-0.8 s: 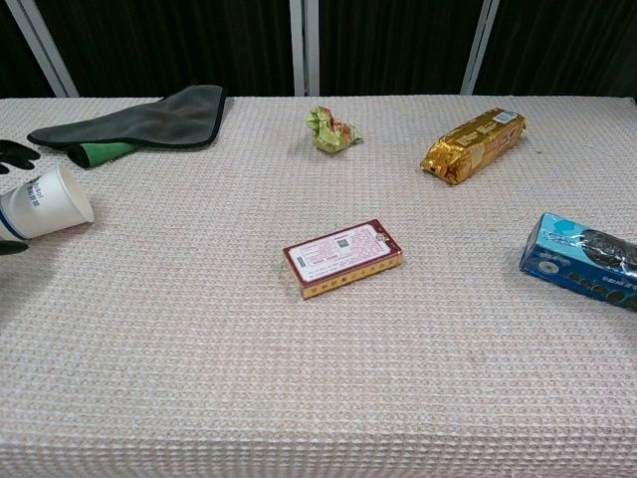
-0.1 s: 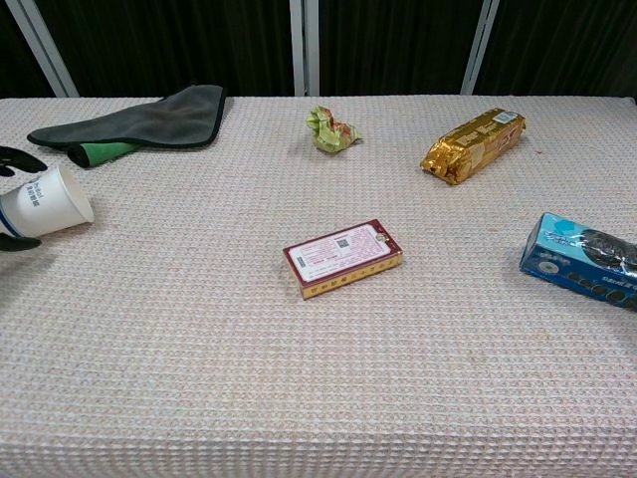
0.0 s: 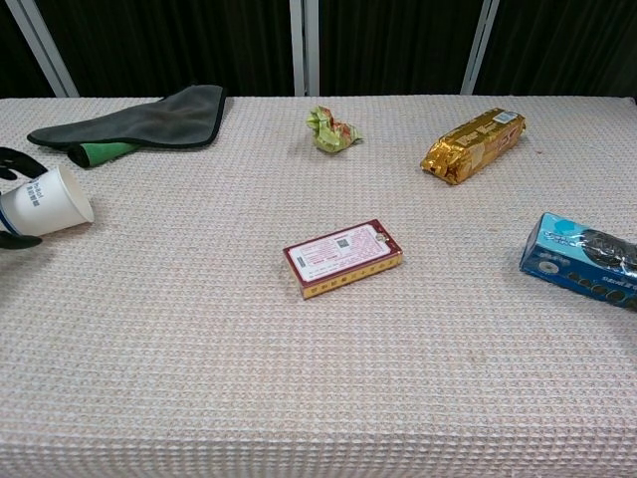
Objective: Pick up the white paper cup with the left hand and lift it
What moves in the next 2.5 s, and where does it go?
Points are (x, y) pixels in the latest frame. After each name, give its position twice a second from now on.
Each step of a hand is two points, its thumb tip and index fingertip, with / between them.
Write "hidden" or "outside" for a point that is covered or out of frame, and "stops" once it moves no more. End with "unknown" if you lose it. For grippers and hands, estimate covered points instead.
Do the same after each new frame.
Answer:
white paper cup: (42, 204) (30, 189) (89, 184) (135, 183) (155, 185) (152, 186)
left robot hand: (40, 240)/(46, 172) (9, 219)/(28, 162) (69, 192)/(103, 154) (112, 175)/(165, 143) (109, 163)/(170, 113) (42, 116)/(54, 38)

